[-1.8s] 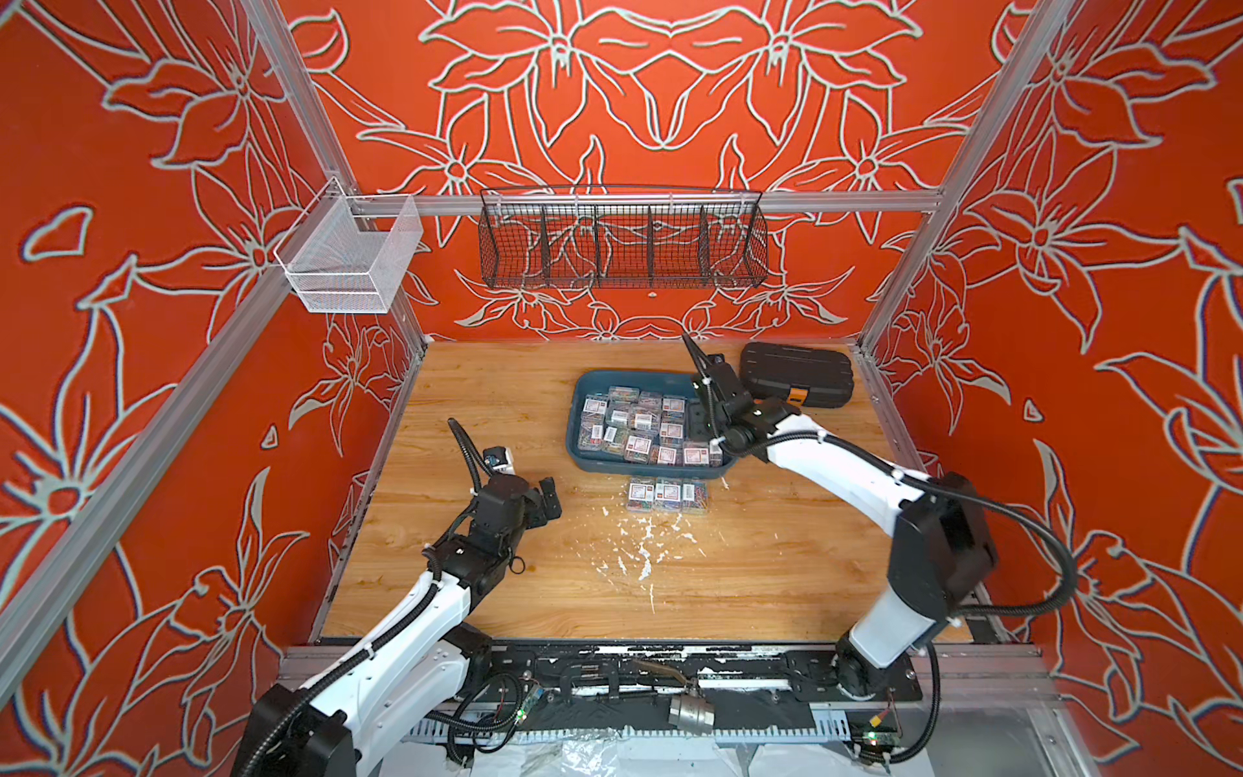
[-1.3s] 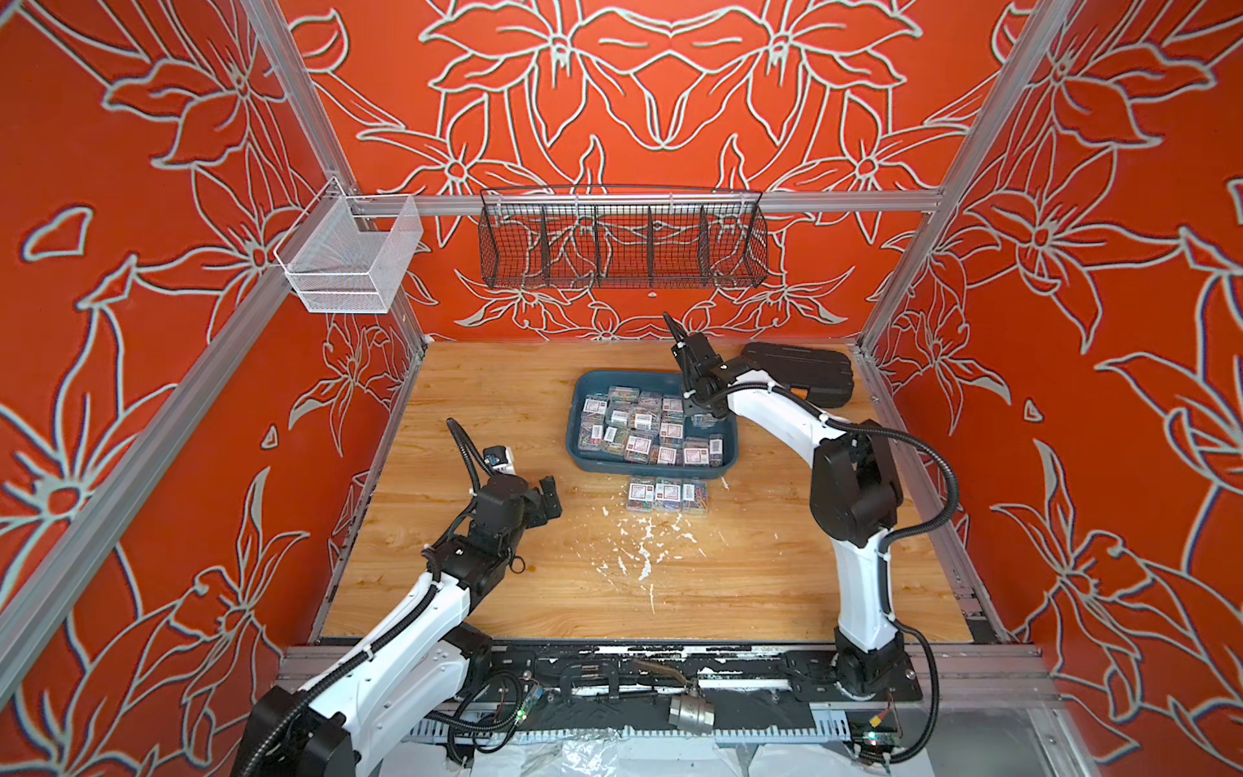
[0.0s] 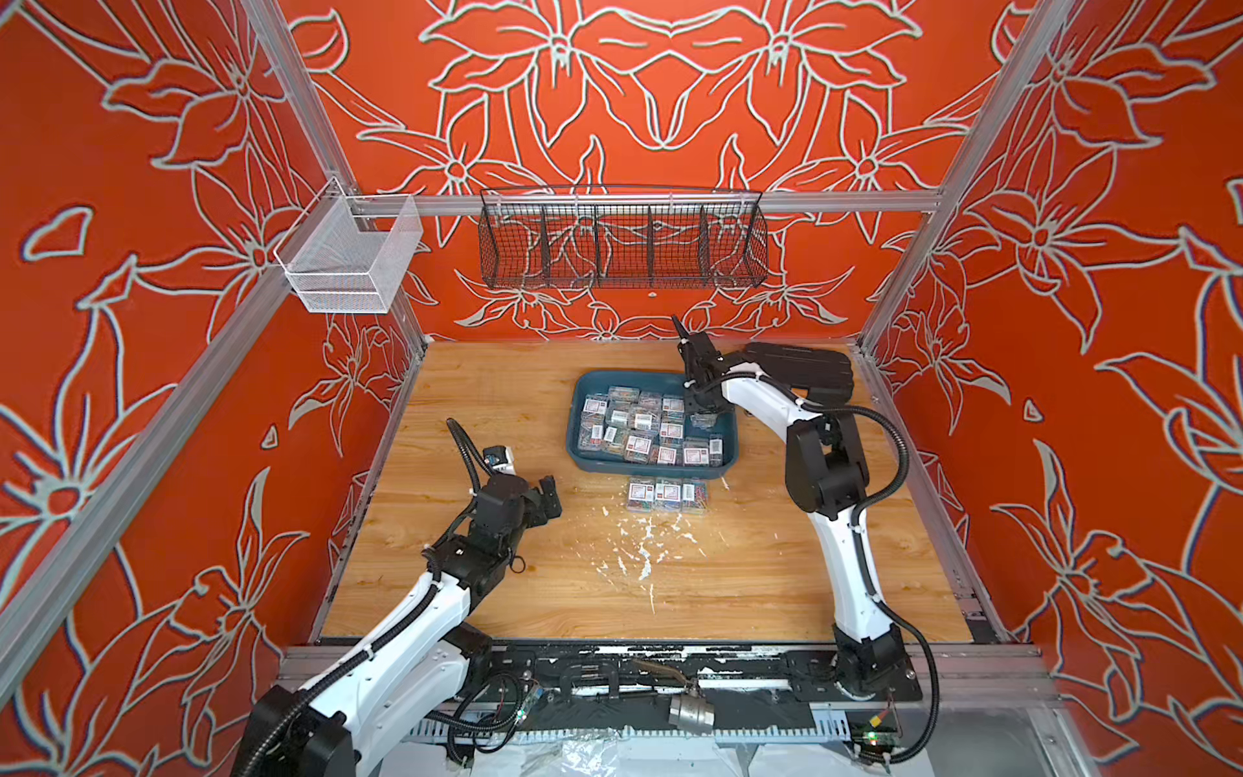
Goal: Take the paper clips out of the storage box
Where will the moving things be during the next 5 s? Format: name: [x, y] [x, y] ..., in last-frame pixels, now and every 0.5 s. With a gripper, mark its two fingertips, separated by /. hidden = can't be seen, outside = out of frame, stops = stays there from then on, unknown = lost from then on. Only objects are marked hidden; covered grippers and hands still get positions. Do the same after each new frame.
clear paper clip box: [713, 404] hidden hidden hidden hidden hidden [711, 497] stops
left gripper: [552, 480]/[561, 513] [552, 480]/[561, 513] [552, 480]/[561, 513] [552, 480]/[561, 513] [556, 477]/[564, 510] [558, 475]/[566, 508] [559, 474]/[567, 507] [559, 474]/[567, 507] [559, 474]/[567, 507] [574, 457]/[579, 489] [616, 424]/[610, 452]
right gripper: [695, 406]/[717, 412] [715, 415]/[727, 430] [746, 431]/[742, 460] [764, 488]/[758, 517] [744, 499]/[739, 528] [724, 488]/[722, 517] [713, 481]/[713, 510] [718, 481]/[717, 510] [724, 483]/[720, 512] [730, 478]/[727, 508] [754, 470]/[752, 503]

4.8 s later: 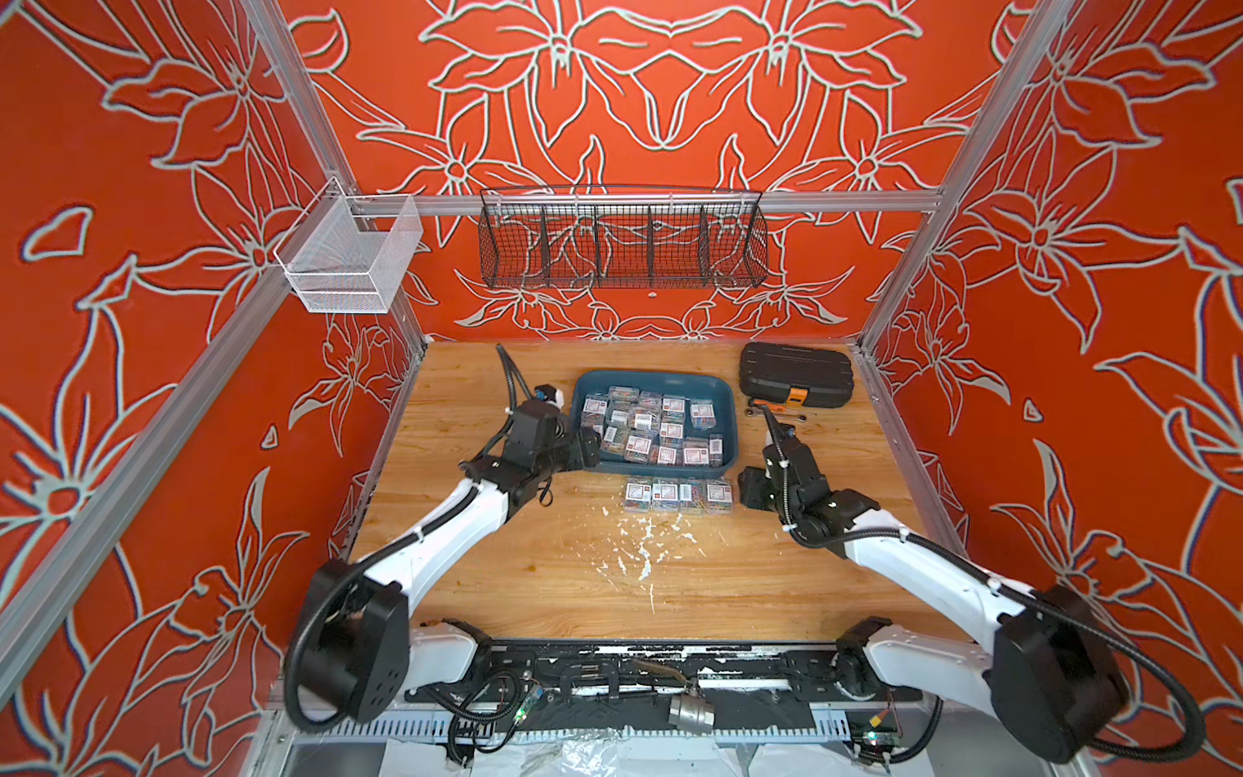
clear paper clip box: [649, 412] hidden hidden hidden hidden hidden hidden hidden hidden hidden [754, 501]
left gripper: [596, 431]/[596, 462] [631, 421]/[620, 443] [656, 416]/[636, 428] [663, 420]/[641, 423] [650, 430]/[636, 444] [685, 460]/[670, 479] [755, 501]/[732, 514] [769, 509]/[744, 521] [769, 507]/[744, 519] [775, 509]/[748, 521] [755, 497]/[728, 517]
right gripper: [744, 472]/[742, 503] [760, 471]/[758, 503] [769, 472]/[767, 503] [774, 470]/[771, 501] [775, 468]/[771, 499] [790, 469]/[784, 499] [816, 470]/[806, 497] [821, 470]/[810, 497] [821, 470]/[808, 497] [818, 472]/[804, 497] [775, 488]/[771, 509]

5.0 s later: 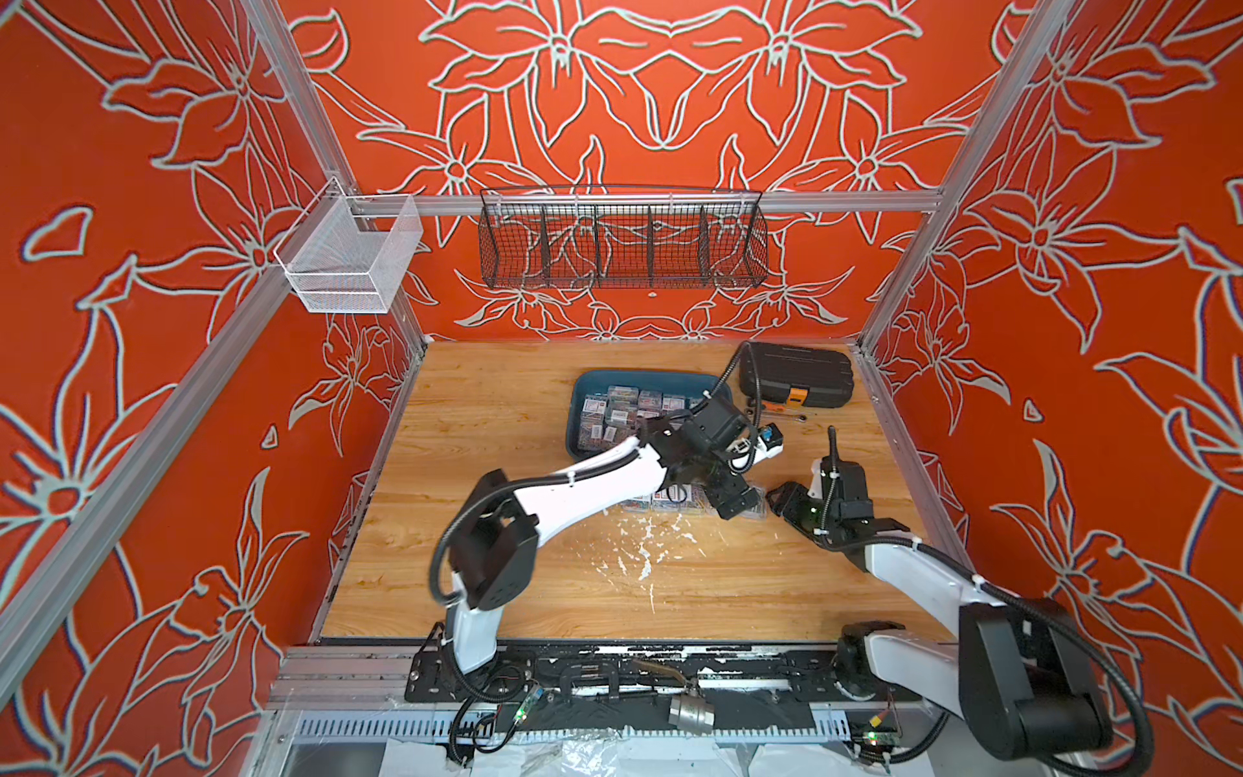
left gripper: [755, 497]/[728, 517] [658, 488]/[646, 517] [576, 479]/[577, 514] [560, 476]/[562, 505] [561, 476]/[563, 505] [557, 476]/[561, 505] stops
right gripper: [775, 488]/[771, 509] [755, 482]/[758, 506] [739, 477]/[747, 502] [737, 472]/[746, 497] [732, 460]/[740, 486] [696, 414]/[700, 441] [652, 394]/[669, 410] [641, 400]/[664, 410] [639, 398]/[663, 410] [656, 390]/[673, 407] [695, 396]/[695, 427]

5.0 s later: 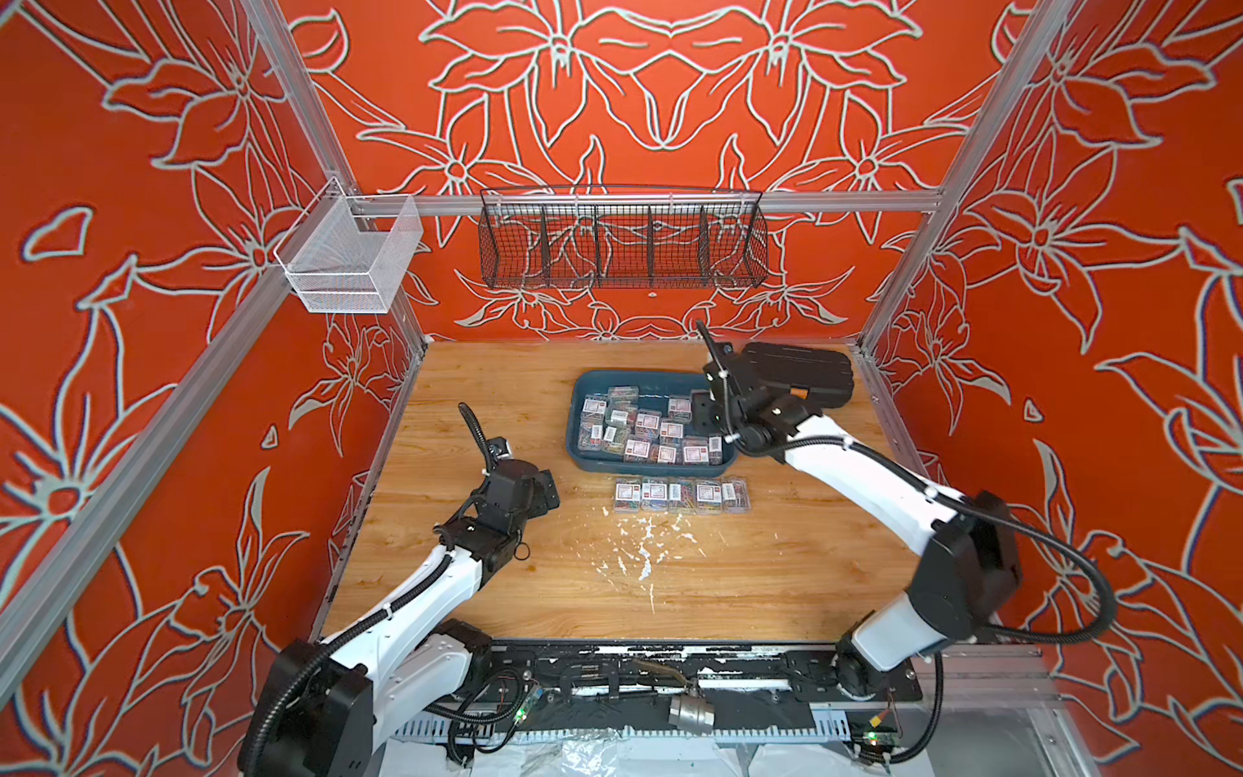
left gripper: [550, 474]/[557, 505] [552, 474]/[559, 505] [554, 474]/[561, 505] [554, 474]/[561, 505] [554, 474]/[561, 505] [554, 474]/[561, 505] [554, 474]/[561, 505] [598, 410]/[601, 438] [632, 379]/[627, 400] [636, 402]/[612, 406] [632, 401]/[613, 407]
right gripper: [695, 396]/[695, 427] [755, 474]/[752, 507] [763, 491]/[759, 521] [751, 486]/[745, 515] [755, 480]/[748, 509] [755, 477]/[755, 503] [754, 474]/[757, 499] [774, 463]/[774, 488] [784, 456]/[782, 481] stops

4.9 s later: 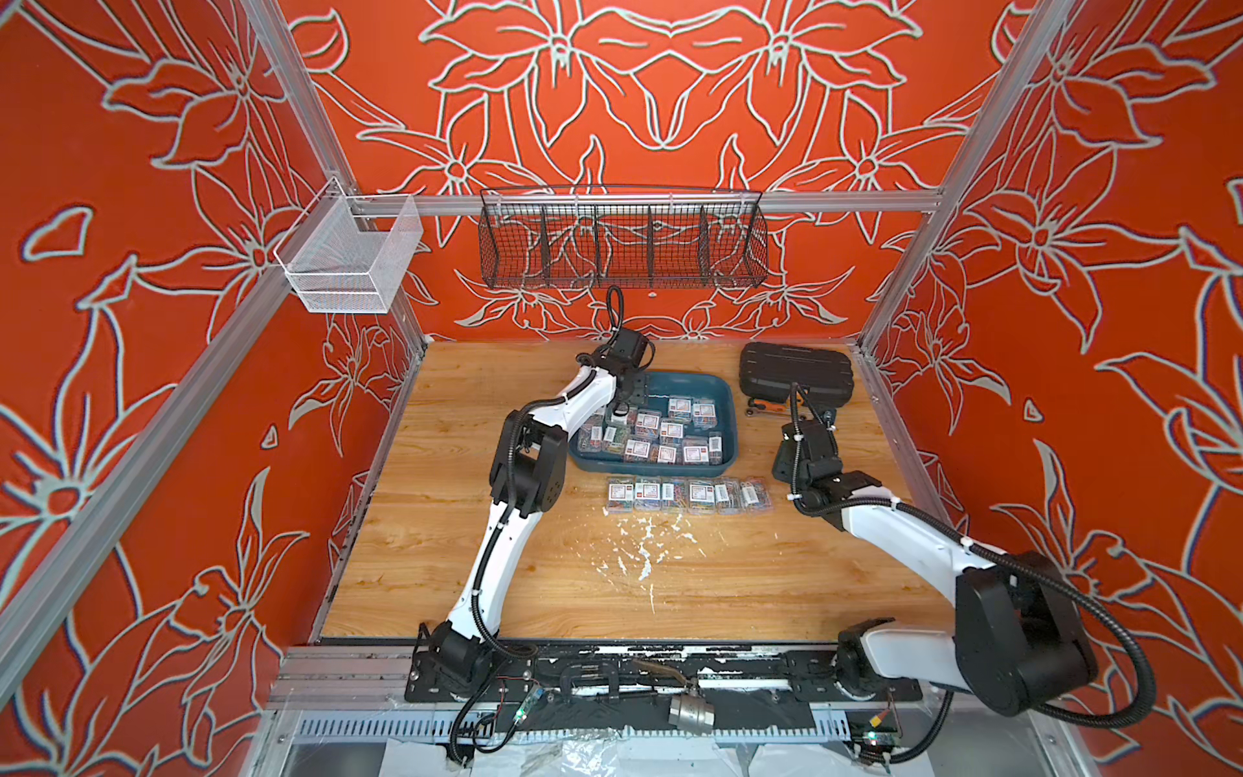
clear paper clip box: [621, 404] hidden hidden hidden hidden [594, 524] hidden hidden hidden hidden [592, 505]
left gripper: [633, 402]/[612, 404] [629, 398]/[618, 418] [602, 451]/[596, 482] [604, 526]/[588, 557] [609, 528]/[593, 561] [594, 516]/[587, 549] [594, 516]/[592, 544] [612, 502]/[603, 529] [626, 495]/[614, 523] [612, 496]/[602, 522] [592, 497]/[585, 519]

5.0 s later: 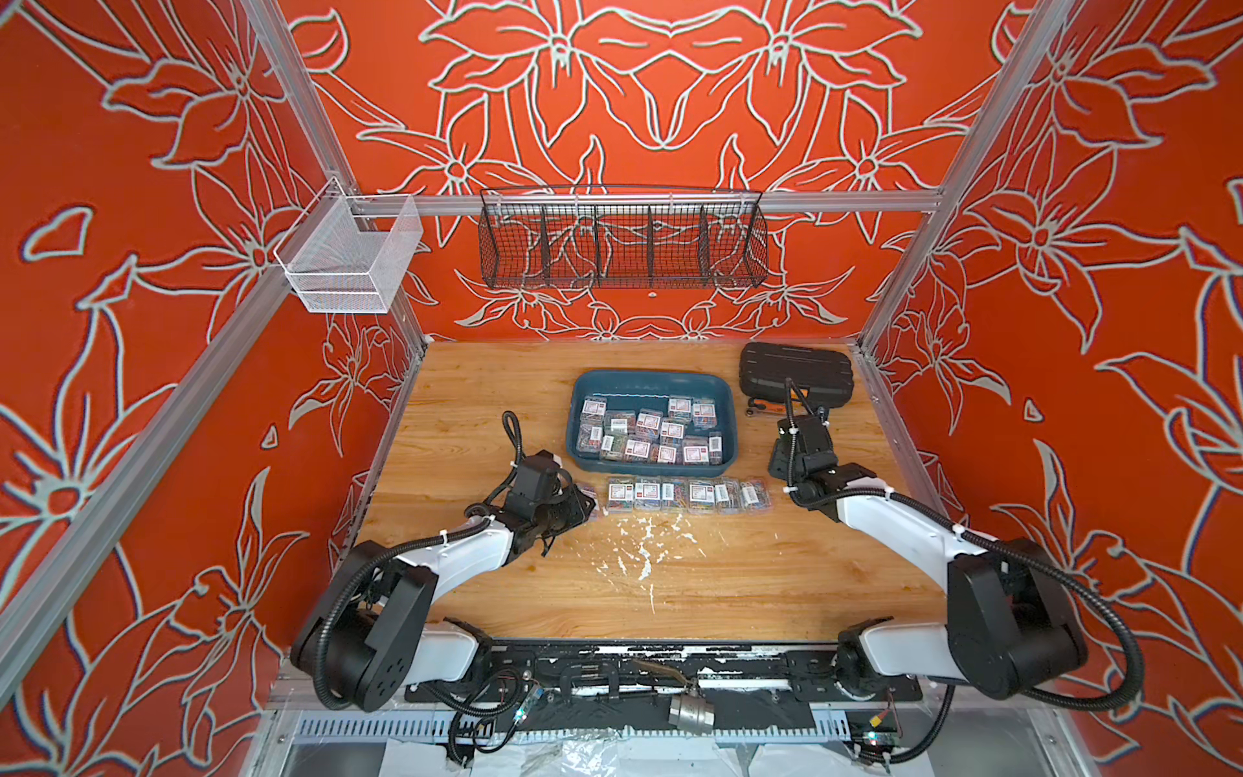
left gripper: [592, 497]/[585, 519] [601, 485]/[587, 507] [604, 476]/[587, 498] [604, 472]/[586, 495] [606, 474]/[588, 495] [607, 465]/[589, 483] [611, 439]/[590, 447] [614, 412]/[590, 412] [618, 412]/[596, 412] [611, 410]/[589, 410] [604, 408]/[583, 408]

